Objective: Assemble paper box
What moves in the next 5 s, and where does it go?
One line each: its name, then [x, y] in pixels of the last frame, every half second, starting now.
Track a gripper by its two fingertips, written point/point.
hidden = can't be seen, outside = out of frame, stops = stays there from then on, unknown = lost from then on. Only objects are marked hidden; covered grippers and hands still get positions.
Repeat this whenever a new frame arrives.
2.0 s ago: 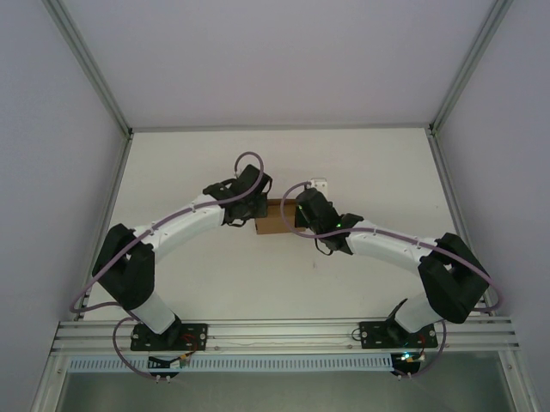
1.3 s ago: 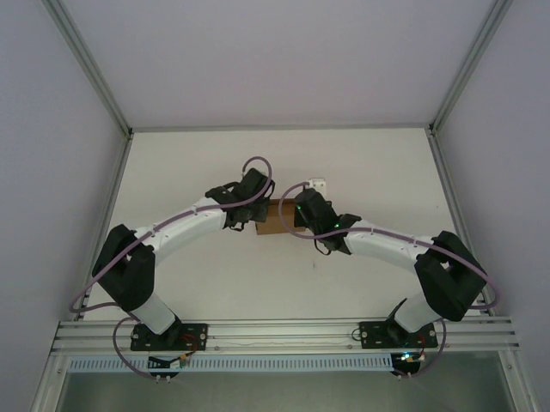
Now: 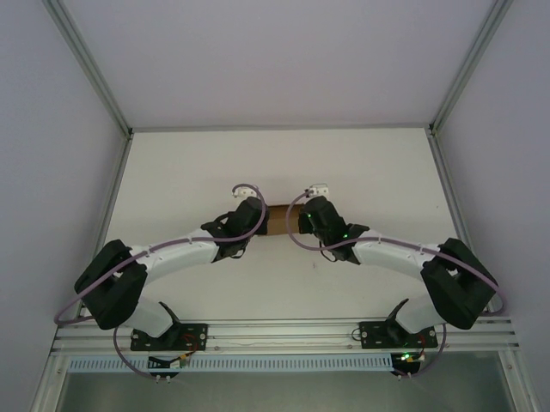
robot's left gripper: [256, 210]/[256, 210] [256, 210]/[256, 210] [257, 208]/[257, 208] [254, 210]/[260, 211] [242, 201]/[266, 203] [240, 204]/[259, 198] [247, 214]/[259, 209] [254, 210]/[256, 210] [251, 213]/[257, 211] [254, 211]/[256, 211] [252, 209]/[262, 207]
robot's right gripper: [306, 207]/[308, 207] [302, 202]/[314, 200] [303, 191]/[317, 190] [304, 195]/[313, 196] [303, 196]/[312, 197] [303, 198]/[312, 199] [304, 205]/[312, 206] stops

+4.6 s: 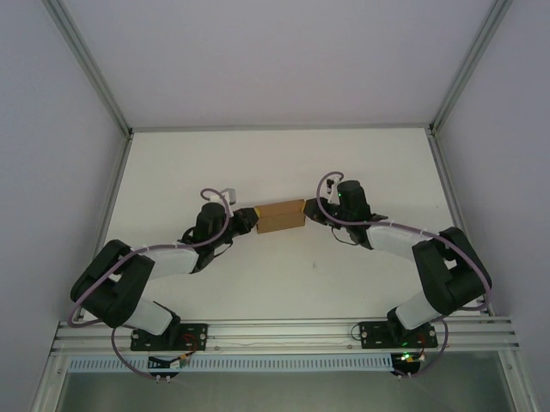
brown cardboard box: [280, 216] [281, 216] [282, 216] [284, 215] [283, 214] [282, 214] [279, 215] [279, 215] [279, 215] [276, 201] [278, 208]
robot's left gripper: [254, 211]/[256, 210] [251, 209]/[263, 207] [243, 200]/[267, 198] [244, 212]/[261, 210] [252, 212]/[262, 210] [255, 210]/[260, 209] [243, 189]/[269, 186] [190, 190]/[222, 183] [179, 203]/[211, 194] stops
robot's right gripper: [306, 205]/[308, 206] [305, 202]/[312, 205] [303, 193]/[313, 197] [310, 198]/[319, 202] [310, 202]/[315, 204] [308, 201]/[313, 201] [298, 184]/[319, 182] [284, 206]/[290, 177] [283, 219]/[281, 195] [284, 202]/[284, 191] [289, 215]/[289, 192]

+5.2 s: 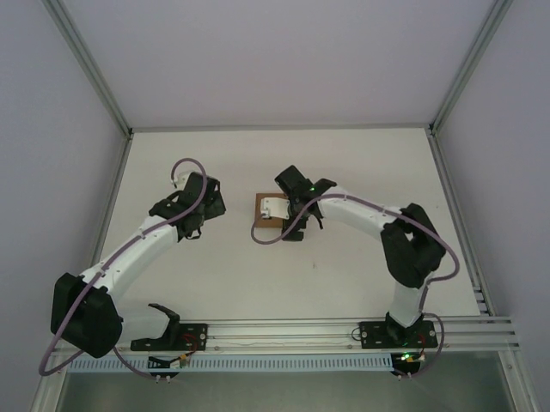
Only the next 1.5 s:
robot's left gripper: [180, 206]/[212, 198] [156, 203]/[186, 191] [157, 195]/[187, 186] [157, 193]/[187, 185]
robot's right gripper: [288, 229]/[289, 199] [345, 188]/[373, 180] [362, 198]/[391, 199] [369, 190]/[397, 195]

